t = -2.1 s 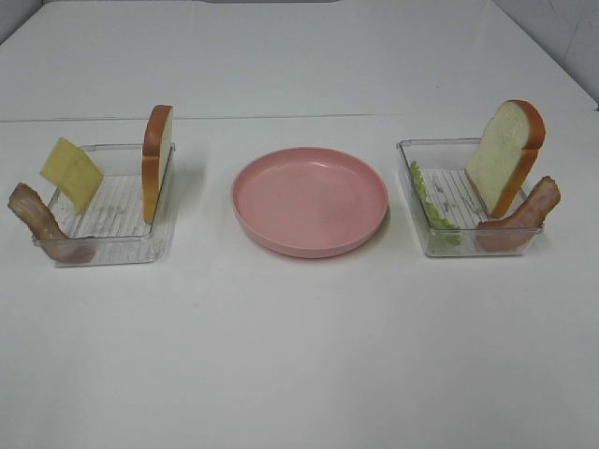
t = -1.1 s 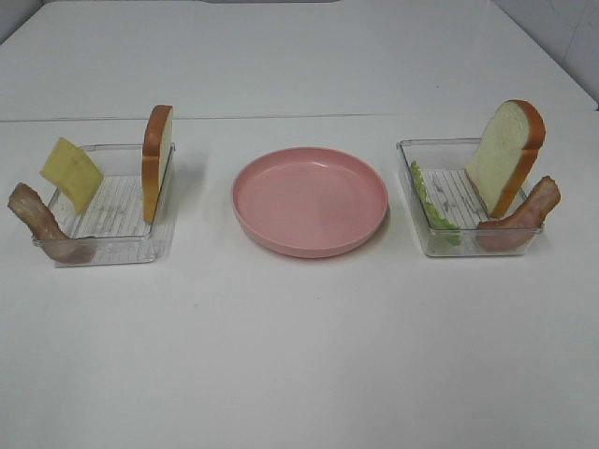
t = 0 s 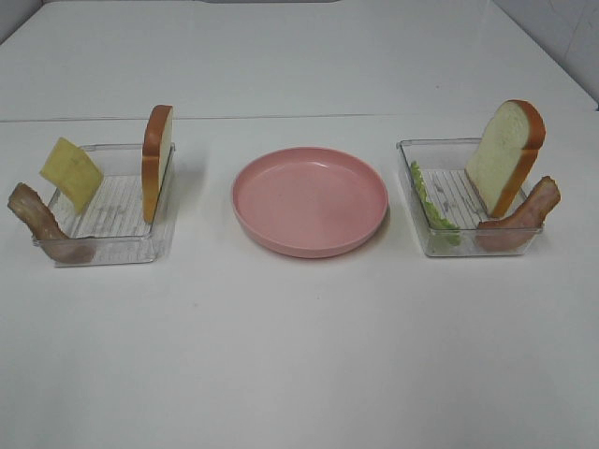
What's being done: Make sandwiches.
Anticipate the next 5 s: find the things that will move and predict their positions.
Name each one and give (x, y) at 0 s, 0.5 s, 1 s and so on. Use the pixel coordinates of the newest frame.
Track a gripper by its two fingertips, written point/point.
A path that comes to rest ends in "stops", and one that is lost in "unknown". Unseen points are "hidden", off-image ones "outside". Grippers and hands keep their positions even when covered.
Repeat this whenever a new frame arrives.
white bread slice: (505, 158) (505, 158) (505, 158) (505, 158) (504, 158) (498, 122) (412, 70) (283, 96) (263, 158) (284, 171) (301, 183)
right black gripper: outside outside (516, 94)/(593, 96) (480, 143)/(543, 142) (504, 152)/(527, 143) (496, 114)/(520, 106) (412, 58)/(436, 51) (285, 82)/(309, 75) (263, 150)/(287, 141) (282, 163)/(310, 154) (292, 175)/(337, 163)

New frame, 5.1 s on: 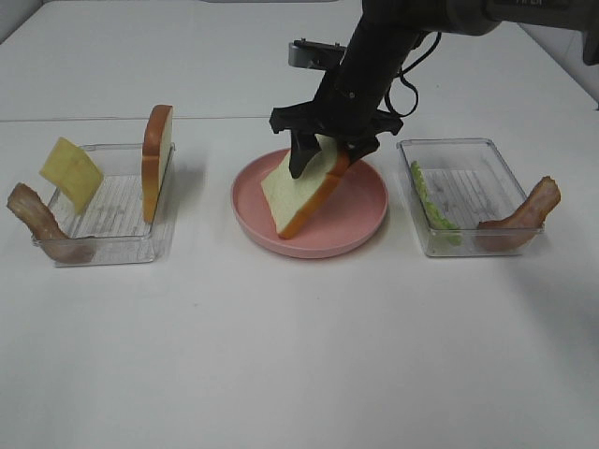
white bread slice: (305, 186) (313, 195) stops
green lettuce leaf: (433, 205) (433, 205) (433, 205) (433, 205) (433, 205) (435, 206) (439, 207) (425, 177) (385, 121) (288, 137) (289, 166)
right black gripper: (295, 178)/(344, 166) (306, 156)/(372, 140) (342, 100)/(412, 78) (377, 136)/(450, 110) (390, 188)/(457, 163) (405, 196)/(443, 182) (423, 190)/(432, 185) (415, 157)/(424, 152) (383, 98)/(392, 93) (286, 117)/(295, 111) (295, 148)/(303, 142)

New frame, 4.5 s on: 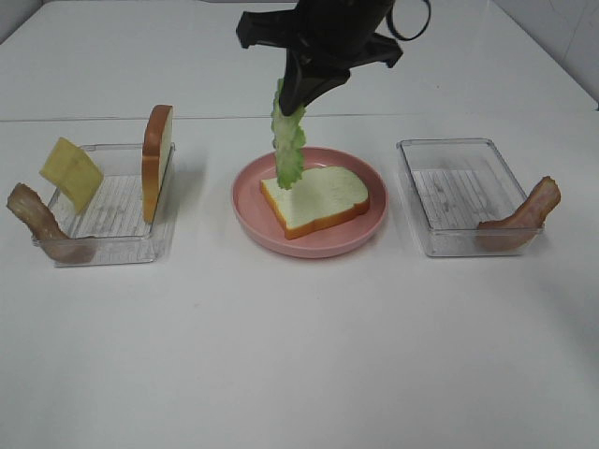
green lettuce leaf: (288, 135) (289, 164) (290, 189) (294, 187) (298, 190) (301, 194) stops
right black gripper: (285, 115)/(295, 109) (295, 146)/(303, 140) (303, 172)/(311, 166) (310, 171)/(317, 166) (309, 174)/(335, 158) (335, 168)/(394, 137) (432, 132)/(493, 108) (528, 96)/(592, 80) (535, 143)/(576, 132) (535, 196)/(551, 190) (537, 201)/(548, 195)

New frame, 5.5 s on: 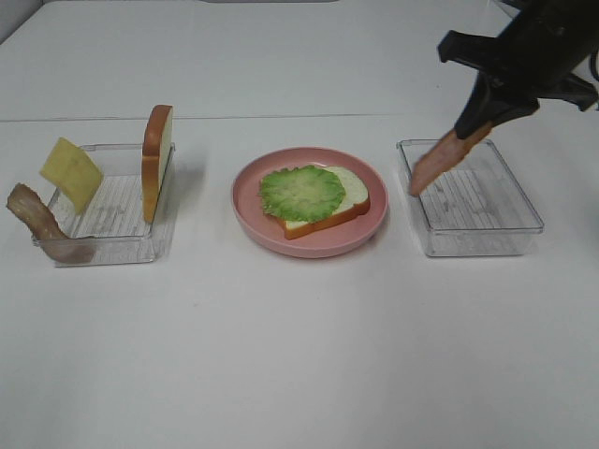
reddish bacon strip: (450, 155) (298, 139) (243, 181) (279, 182) (295, 185) (303, 188) stops
right black gripper: (460, 138)/(469, 132) (302, 125)/(311, 120) (251, 167)/(260, 162) (295, 166)/(304, 160) (298, 176)/(329, 159) (301, 178)/(360, 147) (354, 130)/(426, 98) (388, 98)/(470, 65) outside outside outside

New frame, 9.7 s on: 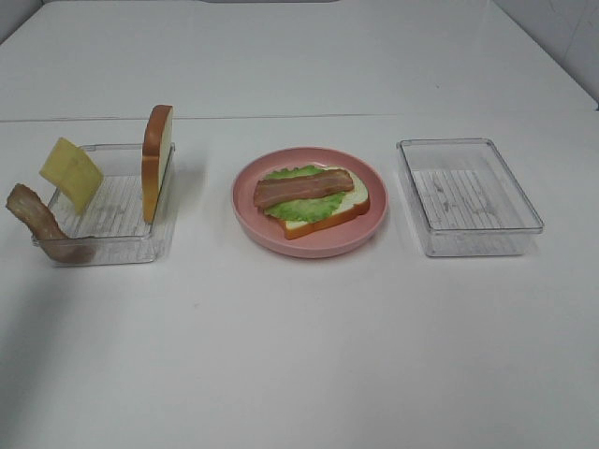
brown bacon strip: (48, 227) (48, 227) (48, 227) (48, 227) (48, 227) (48, 228) (47, 225) (39, 198) (69, 119) (211, 53) (337, 85)
left black gripper: outside outside outside (59, 190)/(0, 213) (49, 197)/(3, 213) (38, 202)/(10, 210) (28, 197)/(20, 199) (23, 162)/(15, 165) (57, 75)/(49, 78) outside (329, 46)/(320, 49)

